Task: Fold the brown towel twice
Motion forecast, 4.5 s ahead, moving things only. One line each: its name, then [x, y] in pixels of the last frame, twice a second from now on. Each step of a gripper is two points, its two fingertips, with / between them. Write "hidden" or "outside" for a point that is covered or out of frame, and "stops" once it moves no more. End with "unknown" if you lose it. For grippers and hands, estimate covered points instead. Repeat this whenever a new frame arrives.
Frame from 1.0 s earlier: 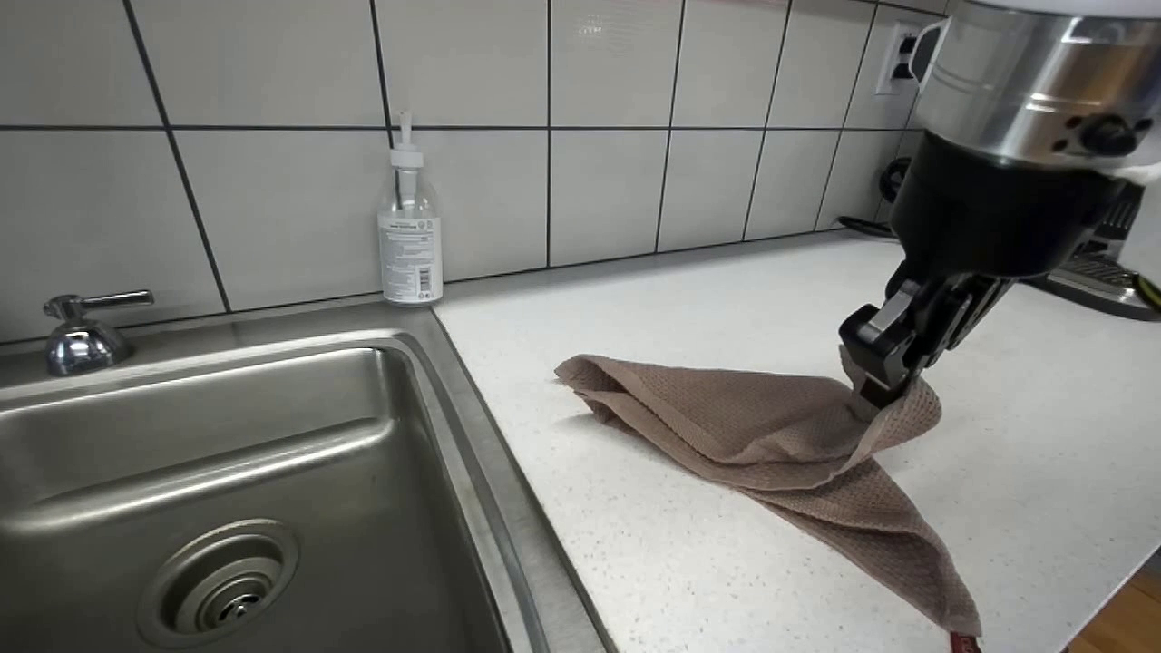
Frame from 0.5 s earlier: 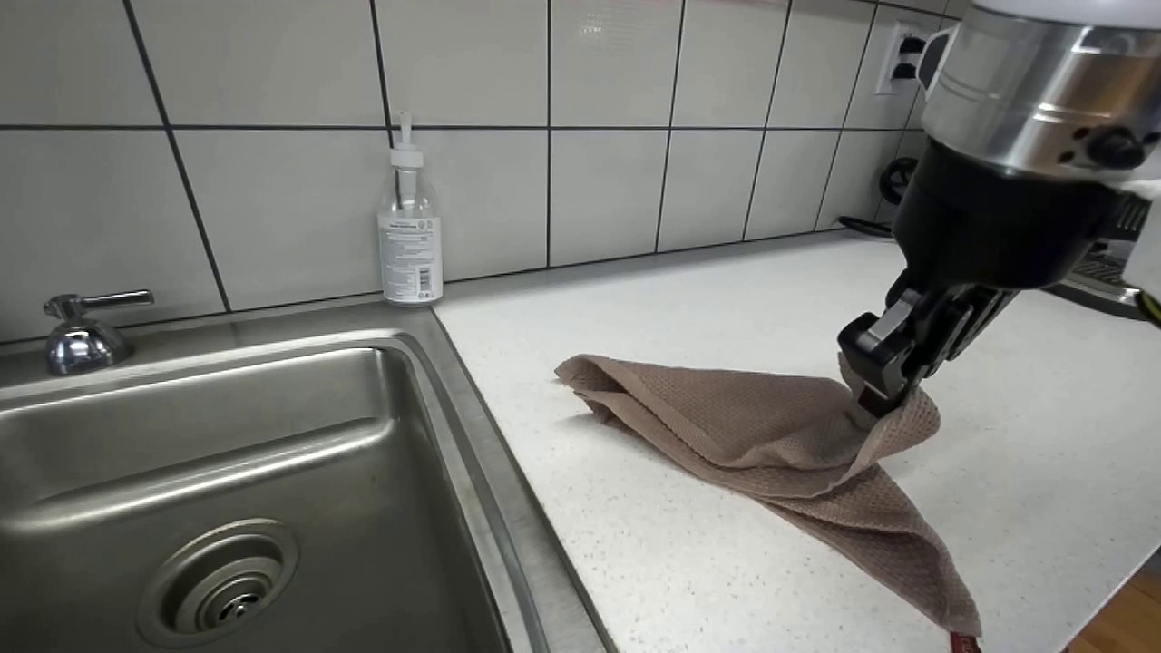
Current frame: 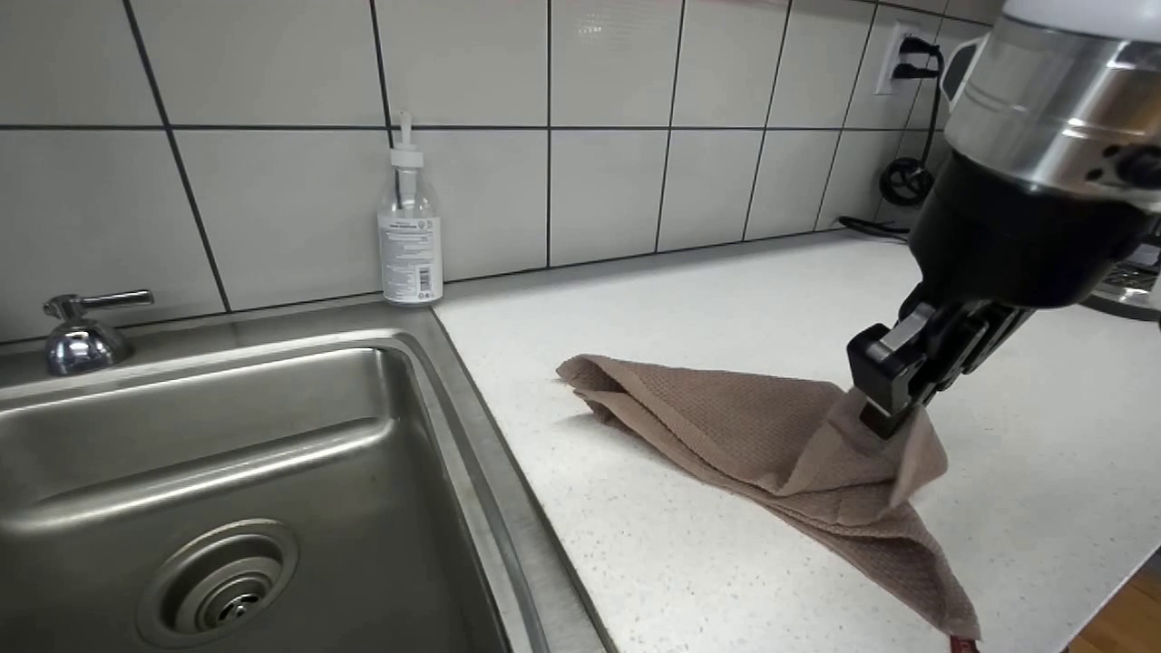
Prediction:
gripper: [887, 417]/[874, 426] [915, 375]/[853, 412] [929, 335]/[842, 378] [936, 324]/[845, 361] [999, 296]/[910, 340] [1055, 248]/[976, 300] [1122, 213]/[1053, 267] outside/[1111, 245] outside outside

